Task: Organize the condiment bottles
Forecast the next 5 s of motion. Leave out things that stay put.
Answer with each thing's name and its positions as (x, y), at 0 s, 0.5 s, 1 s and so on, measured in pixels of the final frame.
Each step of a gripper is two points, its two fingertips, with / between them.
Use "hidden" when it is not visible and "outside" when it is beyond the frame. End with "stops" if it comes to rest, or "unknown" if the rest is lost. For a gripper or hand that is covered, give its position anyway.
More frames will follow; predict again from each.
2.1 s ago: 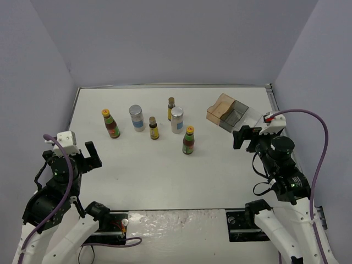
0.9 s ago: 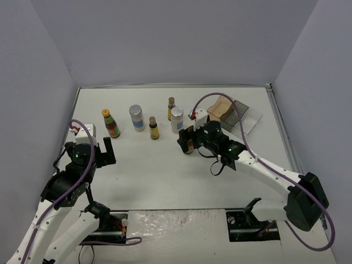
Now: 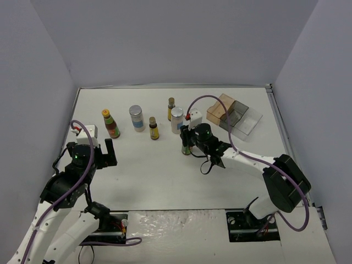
red sauce bottle with yellow cap: (186, 141) (193, 130) (212, 111) (225, 98) stops
robot's left gripper: (92, 153)/(114, 151) (94, 155)/(116, 154) (94, 155)/(116, 154) (91, 156)/(113, 153) (91, 156)/(113, 153) (91, 156)/(113, 153) (92, 156)/(114, 153) (93, 156)/(115, 153) (96, 141)/(116, 135) (96, 118)/(115, 114) (101, 113)/(115, 110)
robot's right gripper: (181, 135)/(187, 132) (185, 119)/(192, 116) (213, 85)/(220, 84) (222, 86)/(229, 85) (222, 86)/(228, 85) (222, 86)/(228, 85) (224, 89)/(229, 88) (220, 90)/(235, 89) (230, 77)/(250, 77) (226, 92)/(245, 91) (224, 97)/(243, 95)

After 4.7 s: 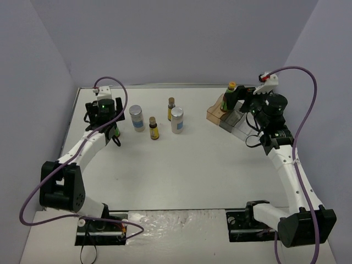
red sauce bottle with yellow cap: (111, 124) (111, 125) (116, 131) (147, 145) (168, 141) (184, 137) (184, 137) (184, 137) (184, 137) (187, 137) (202, 121)
robot's left gripper: (98, 114)/(117, 110) (104, 114)/(114, 112) (110, 121)/(117, 120) (147, 135)/(153, 137) (181, 125)/(187, 128) (188, 127)/(193, 131) (178, 114)/(195, 123) (115, 124)/(135, 124) (92, 145)/(113, 141) stops
robot's right gripper: (225, 94)/(244, 92) (223, 99)/(241, 96) (221, 100)/(239, 97) (221, 102)/(239, 99) (220, 105)/(238, 102) (219, 110)/(237, 107) (212, 114)/(230, 109) (185, 127)/(201, 117) (175, 136)/(189, 127) (177, 133)/(183, 130) (195, 117)/(201, 114)

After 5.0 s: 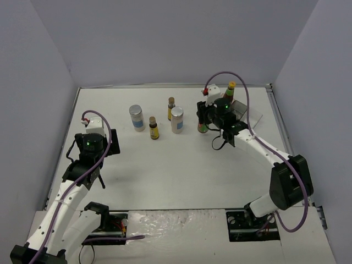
red sauce bottle with yellow cap: (203, 119) (218, 100) (218, 102) (218, 106) (218, 106) (218, 106) (218, 106) (218, 106) (218, 106) hidden hidden
white shaker with blue label: (177, 120) (177, 120) (177, 120) (177, 120) (177, 120) (177, 120) (180, 120) (187, 120) (194, 119) (213, 109) (228, 105)
robot's right gripper: (197, 113)/(203, 111) (212, 92)/(219, 91) (214, 93)/(221, 92) (214, 99)/(220, 98) (210, 98)/(225, 97) (203, 92)/(221, 88) (166, 117)/(181, 108) (168, 120)/(177, 114) (183, 122)/(192, 117) (229, 96)/(240, 96) (236, 96)/(246, 97)

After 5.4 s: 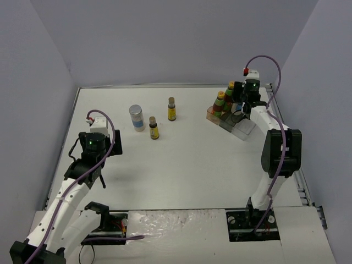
white shaker with blue label: (137, 118) (137, 118) (137, 118) (137, 118) (137, 118) (136, 129) (146, 142) (180, 139) (184, 137) (188, 136) (188, 136)
robot's left gripper: (97, 143)/(118, 142) (98, 144)/(118, 142) (105, 140)/(125, 139) (123, 106)/(141, 105) (130, 111)/(146, 111) (129, 120)/(139, 119) (142, 140)/(152, 144) (182, 127)/(191, 132) (189, 127)/(197, 131) (179, 123)/(195, 131) (114, 118)/(134, 118)
robot's right gripper: (235, 96)/(245, 97) (235, 99)/(245, 99) (235, 94)/(253, 96) (246, 82)/(267, 86) (239, 98)/(259, 101) (235, 99)/(255, 101) (235, 99)/(255, 101) (234, 103)/(254, 105) (231, 109)/(250, 111) (219, 114)/(238, 112) (185, 130)/(202, 122)

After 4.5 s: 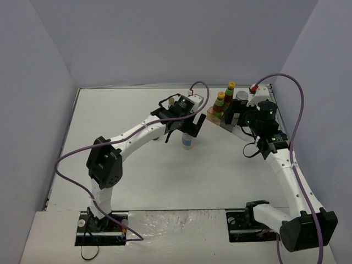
white shaker with blue label: (188, 136) (188, 136) (188, 136) (192, 133) (223, 111) (232, 108) (231, 113) stops
robot's left gripper: (183, 123)/(199, 131) (122, 114)/(142, 115) (100, 143)/(120, 140) (100, 143)/(120, 141) (101, 142)/(121, 140) (101, 142)/(121, 140) (101, 142)/(122, 140) (101, 142)/(122, 140) (102, 142)/(122, 140) (103, 141)/(123, 140) (105, 141)/(125, 140)
robot's right gripper: (223, 112)/(243, 111) (189, 127)/(206, 120) (179, 137)/(194, 129) (184, 133)/(193, 129) (218, 101)/(230, 99) (230, 104)/(241, 104) (227, 110)/(237, 110) (223, 109)/(241, 109) (182, 105)/(200, 98) (144, 124)/(157, 113) (147, 124)/(150, 121)

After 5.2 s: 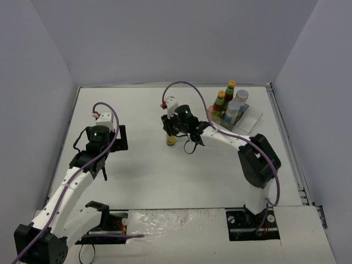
small yellow-label bottle: (170, 134) (224, 114) (253, 112) stops
small yellow-label bottle: (172, 109) (172, 109) (172, 109) (172, 109) (172, 109) (172, 109) (172, 109) (172, 109) (172, 109) (175, 112) (188, 125)
robot's right gripper: (164, 128)/(167, 126) (222, 105)/(227, 104) (256, 103)/(260, 104) (257, 100)/(261, 101) (254, 103)/(258, 104) (251, 92)/(268, 95) (210, 74)/(230, 69) (167, 102)/(180, 94) (164, 106)/(173, 101) (169, 105)/(172, 104) (189, 115)/(192, 113)

